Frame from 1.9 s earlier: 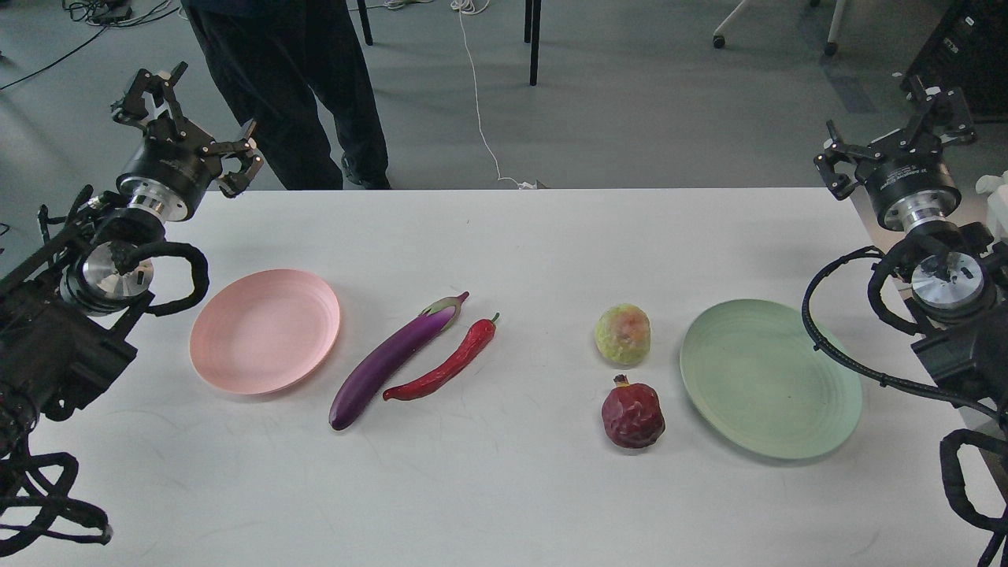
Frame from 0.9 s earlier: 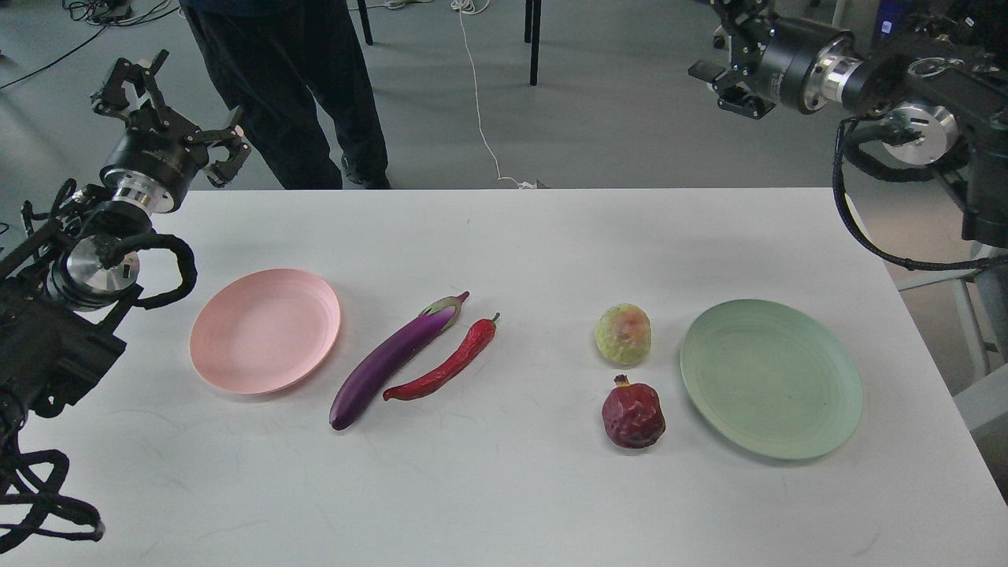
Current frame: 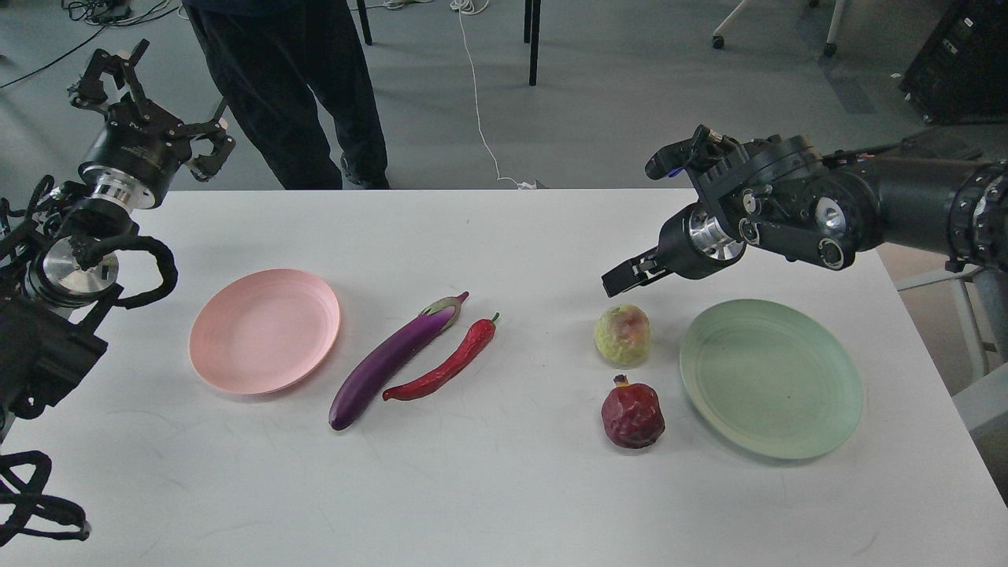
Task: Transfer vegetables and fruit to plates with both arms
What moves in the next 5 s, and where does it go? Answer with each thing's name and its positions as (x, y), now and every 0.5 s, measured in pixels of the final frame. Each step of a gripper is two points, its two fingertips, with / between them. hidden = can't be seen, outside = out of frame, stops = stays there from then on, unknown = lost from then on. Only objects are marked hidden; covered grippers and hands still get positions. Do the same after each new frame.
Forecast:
yellow-green peach: (622, 335) (622, 335) (695, 333) (768, 330) stops
dark red pomegranate: (633, 414) (633, 414) (633, 414) (633, 414) (633, 414) (633, 414) (632, 400) (675, 350) (730, 358) (769, 395) (769, 395)
robot's left gripper: (140, 48)/(217, 97) (142, 53)/(217, 101) (145, 55)/(220, 104) (150, 57)/(224, 105) (140, 53)/(215, 102) (129, 49)/(205, 100) (130, 71)/(204, 120) (120, 69)/(195, 119) (127, 68)/(201, 118) (170, 53)/(236, 110) (251, 20)/(289, 94)
robot's right gripper: (608, 297)/(658, 278) (609, 339)/(637, 327) (668, 287)/(695, 279) (756, 335)/(803, 319) (685, 316)/(737, 297) (617, 407)/(658, 380) (615, 416)/(647, 393) (648, 347)/(672, 327) (765, 386)/(801, 359) (763, 377)/(814, 348) (685, 168)/(731, 183)

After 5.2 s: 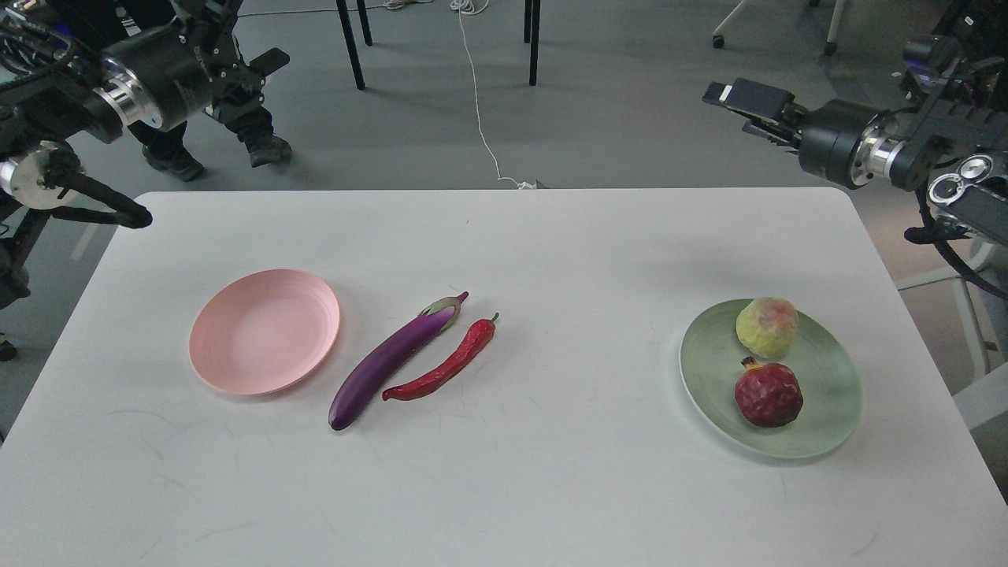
red chili pepper: (449, 362) (449, 362) (449, 362) (449, 362) (442, 325) (398, 297) (238, 315) (276, 332) stops
purple eggplant: (392, 358) (392, 358) (392, 358) (392, 358) (392, 358) (392, 358) (392, 358) (392, 358) (392, 358) (376, 339) (344, 303)
robot's left gripper: outside/(286, 53) (486, 177)/(440, 188) (521, 325)/(489, 297) (472, 385)/(450, 362) (454, 372)/(451, 368) (398, 284)/(393, 282) (241, 321)/(233, 320) (283, 325)/(246, 318) (396, 277)/(362, 263) (422, 349)/(402, 332) (394, 319)/(389, 316)
robot's right gripper: (702, 93)/(737, 123) (788, 40)/(767, 105) (851, 109)/(797, 165) (828, 132)/(774, 184) (824, 128)/(770, 180) (835, 126)/(780, 178) (830, 125)/(776, 178) (841, 127)/(786, 180) (842, 133)/(787, 185) (861, 139)/(806, 191) (863, 140)/(807, 192)

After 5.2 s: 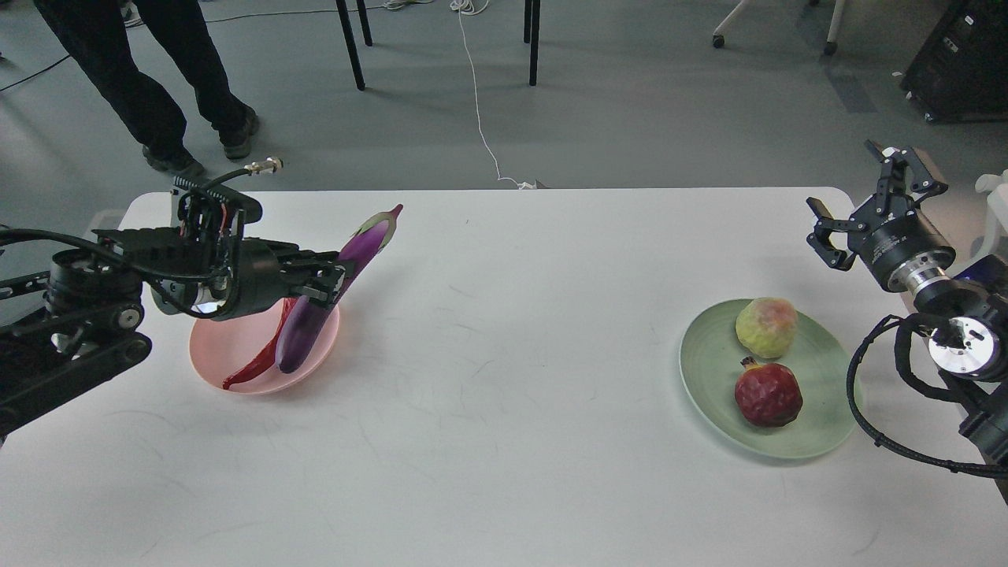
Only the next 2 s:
purple eggplant: (331, 288) (266, 308) (245, 324) stops
robot's left gripper: (345, 273)/(340, 271) (268, 306)/(240, 298) (290, 290)/(241, 284) (289, 100)/(287, 158) (191, 16)/(256, 77)
robot's right gripper: (862, 140)/(806, 192) (859, 141)/(804, 193) (856, 139)/(801, 191) (935, 77)/(859, 127) (944, 13)/(858, 67)

